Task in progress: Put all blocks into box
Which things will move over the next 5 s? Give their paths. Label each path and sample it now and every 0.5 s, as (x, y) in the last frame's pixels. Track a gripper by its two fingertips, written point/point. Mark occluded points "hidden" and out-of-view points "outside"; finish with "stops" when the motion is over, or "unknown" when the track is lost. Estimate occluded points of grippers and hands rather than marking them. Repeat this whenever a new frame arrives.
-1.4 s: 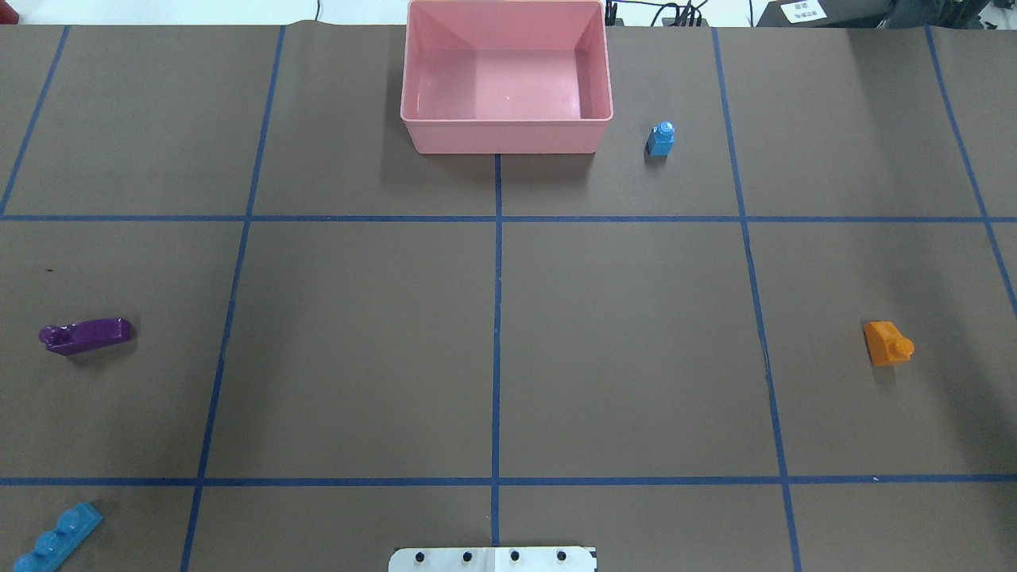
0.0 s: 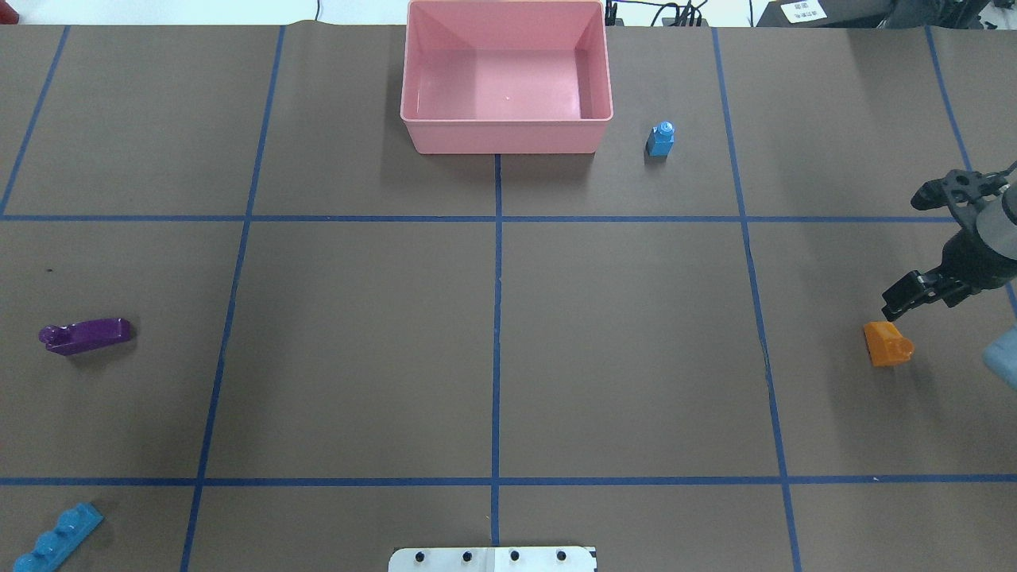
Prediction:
orange block: (888, 343) (888, 343) (888, 343) (888, 343) (901, 312) (908, 241) (855, 178) (815, 147) (768, 125) (743, 114) (734, 112)
robot's left gripper: outside outside outside outside outside outside outside/(25, 302) (54, 269)/(82, 318) (48, 286)/(62, 339) (54, 310)/(65, 363) (59, 319)/(70, 371)
robot's right gripper: (883, 318)/(937, 305) (867, 343)/(921, 329) (860, 359)/(913, 345) (869, 360)/(894, 353) (890, 335)/(910, 329) (891, 261)/(911, 257) (837, 196)/(858, 194) (798, 166)/(819, 166) (754, 141)/(775, 142) (718, 128)/(740, 130) (714, 127)/(736, 130)

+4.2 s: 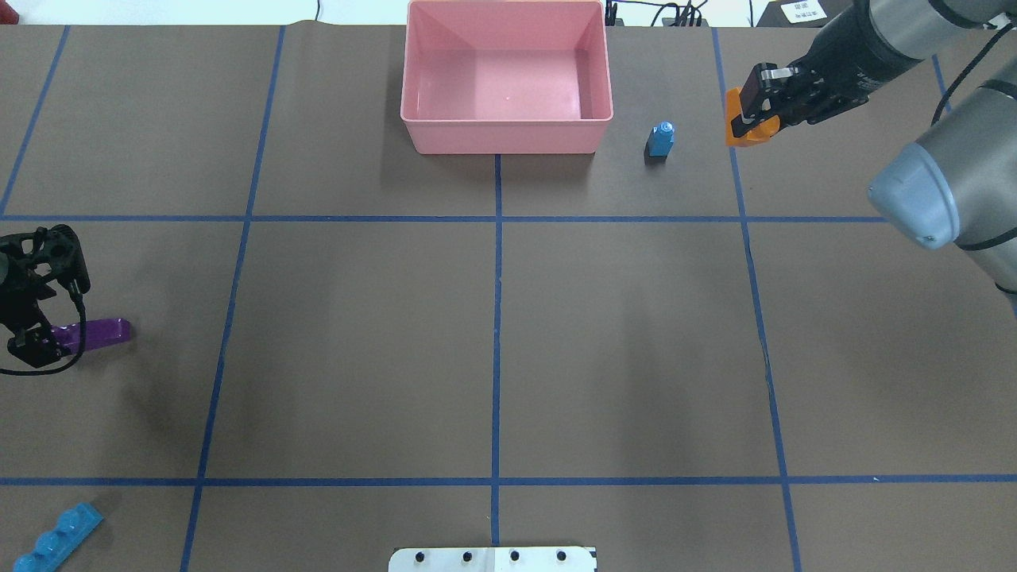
orange block: (752, 118) (737, 112) (733, 112) (726, 108) (684, 75) (618, 38) (573, 48) (548, 94) (538, 109) stops
purple block: (86, 335) (86, 335) (86, 335) (90, 330) (105, 312) (122, 293) (138, 276) (182, 240) (275, 162) (379, 76) (450, 33)
robot's left gripper: (50, 298)/(62, 352) (57, 315)/(68, 368) (59, 321)/(70, 373) (63, 336)/(72, 362) (83, 321)/(95, 339) (99, 306)/(112, 324) (114, 294)/(130, 310) (166, 262)/(185, 275) (266, 196)/(290, 197) (380, 115)/(403, 108) (455, 53)/(477, 41)
robot's right gripper: (733, 133)/(755, 135) (715, 127)/(737, 129) (714, 127)/(736, 130) (709, 125)/(731, 127) (673, 91)/(696, 94) (598, 38)/(621, 40) (551, 60)/(572, 60) (541, 66)/(578, 64) (562, 13)/(619, 12) (614, 11)/(667, 6) (646, 41)/(694, 32)

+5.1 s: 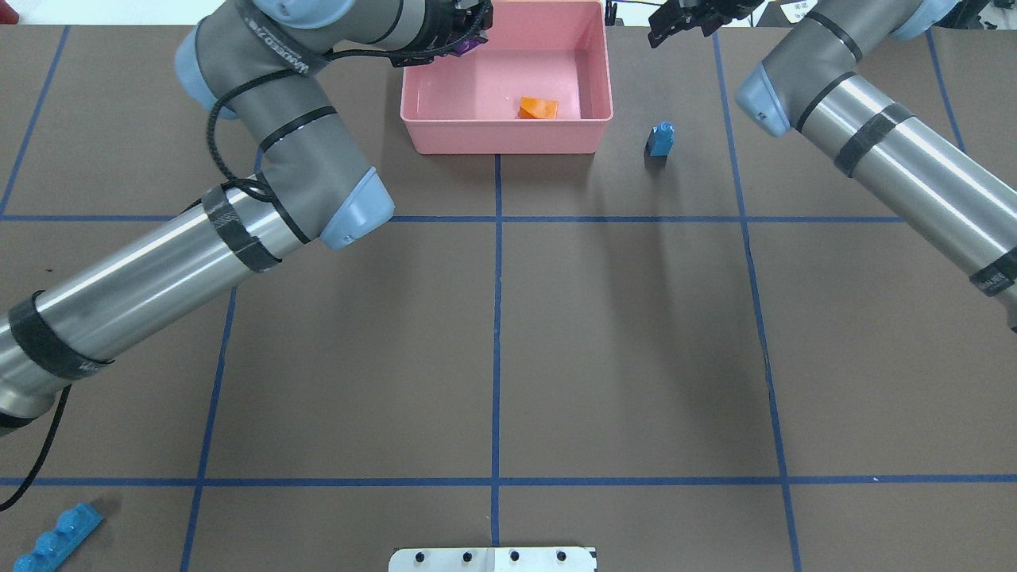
purple block: (461, 27) (481, 20) (493, 55) (501, 76) stops
small blue block: (661, 140) (661, 140) (661, 140) (661, 140) (661, 140) (661, 140) (661, 140) (663, 136) (672, 114) (685, 68) (659, 31)
robot's left gripper: (462, 47)/(482, 35) (474, 29)/(492, 16) (464, 53)/(496, 31) (461, 61)/(509, 26) (466, 57)/(515, 22) (470, 52)/(520, 16) (475, 50)/(526, 13) (470, 52)/(523, 15) (357, 107)/(420, 79) (198, 214)/(267, 202) (99, 299)/(169, 305)
robot's right gripper: (649, 45)/(697, 35) (650, 77)/(698, 62) (638, 113)/(684, 96) (637, 130)/(683, 111) (639, 139)/(682, 121) (630, 142)/(673, 124) (632, 146)/(673, 129) (642, 142)/(661, 135) (650, 116)/(667, 110) (664, 69)/(681, 65) (637, 26)/(657, 23)

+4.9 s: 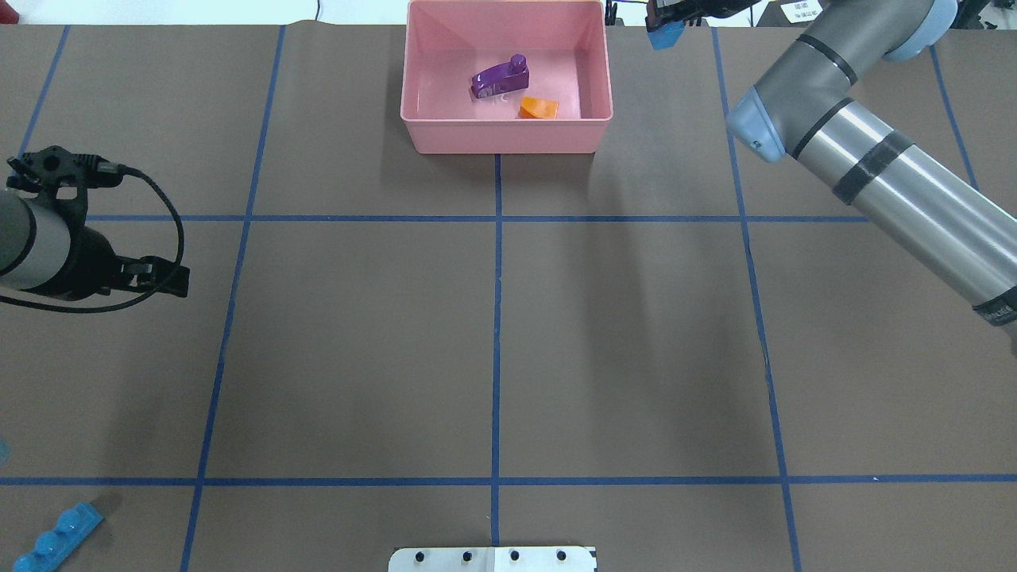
small blue block: (666, 30) (617, 37) (580, 44) (575, 54) (570, 64) stops
long blue block: (57, 540) (57, 540) (57, 540) (57, 540) (57, 540) (57, 540) (57, 540) (56, 540) (42, 541) (41, 517) (67, 451)
robot's left gripper: (111, 287)/(182, 290) (50, 363)/(117, 380) (19, 424)/(81, 448) (7, 467)/(64, 497) (9, 516)/(60, 553) (4, 533)/(53, 570) (9, 536)/outside (29, 550)/(53, 570) (21, 559)/outside (17, 528)/(36, 541) (58, 453)/(77, 462)
robot's right gripper: (643, 28)/(663, 25) (596, 30)/(616, 27) (553, 37)/(573, 34) (530, 33)/(552, 30) (512, 8)/(568, 3) outside outside outside outside (758, 24)/(816, 23) (861, 164)/(911, 149)

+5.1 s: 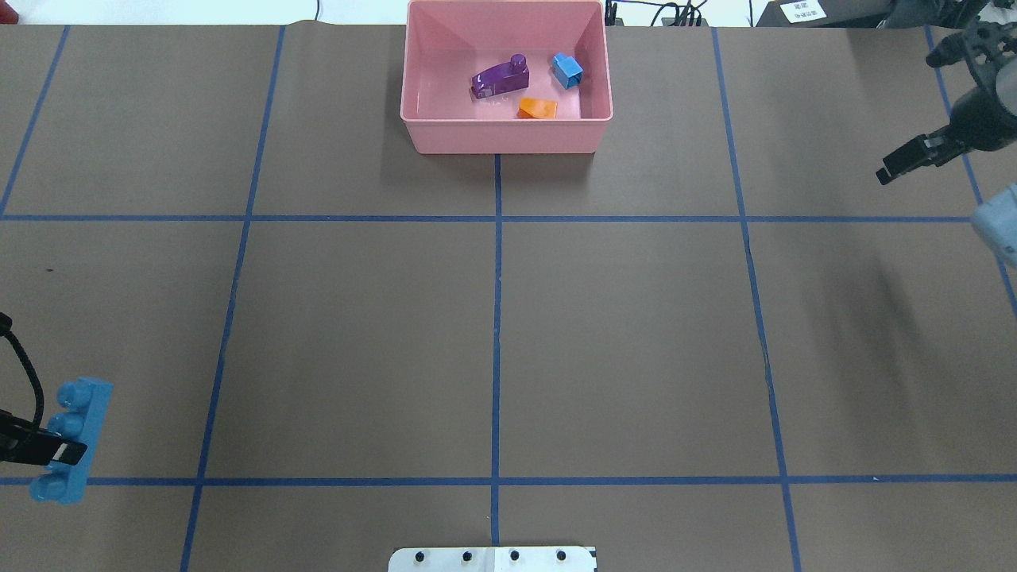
long blue block: (71, 440) (73, 407) (154, 335) (251, 255) (349, 171) (442, 92) (511, 53) (526, 46) (511, 46) (495, 63) (477, 96)
robot's left gripper: (61, 445)/(80, 454) (64, 410)/(82, 418) (77, 384)/(95, 391) (193, 302)/(212, 304) (341, 184)/(361, 179) (443, 102)/(465, 93) (504, 57)/(525, 46) (531, 59)/(551, 47) (531, 61)/(548, 46) (491, 64)/(506, 48) (464, 64)/(503, 19)
robot's right gripper: (876, 183)/(925, 166) (987, 317)/outside outside outside outside outside outside outside outside outside outside

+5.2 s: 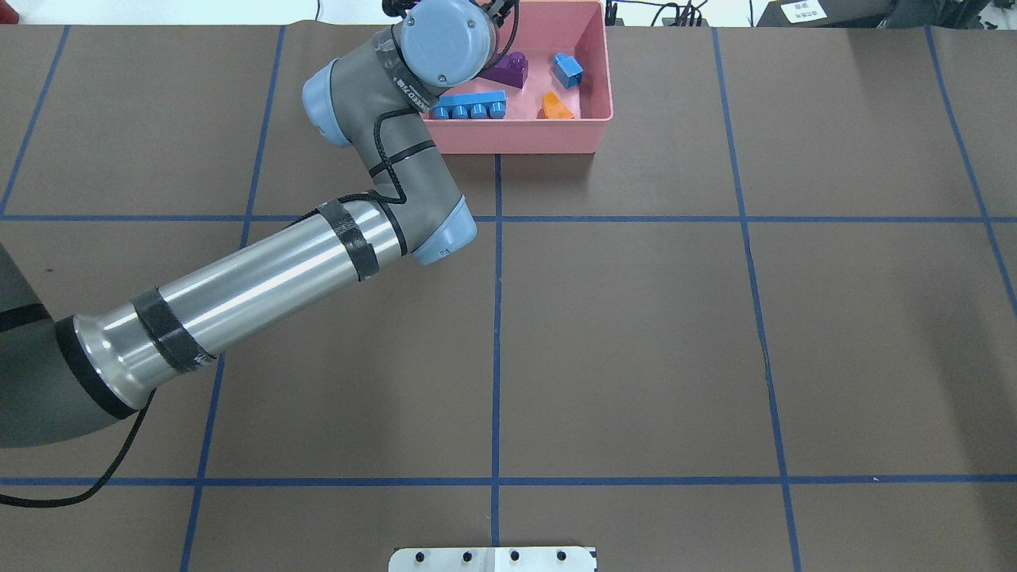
green block: hidden hidden hidden (894, 29) (712, 8) (585, 15) (524, 45) (528, 104) stops
robot's left gripper: (459, 60)/(499, 13) (400, 43)/outside (257, 48)/(316, 21) (140, 91)/(209, 82) (93, 121)/(164, 117) (63, 144)/(135, 144) (49, 161)/(122, 162) (24, 174)/(97, 183) outside outside outside
robot's right gripper: outside outside outside (877, 11)/outside outside outside (505, 2)/(530, 2) outside outside outside (810, 37)/(871, 21)

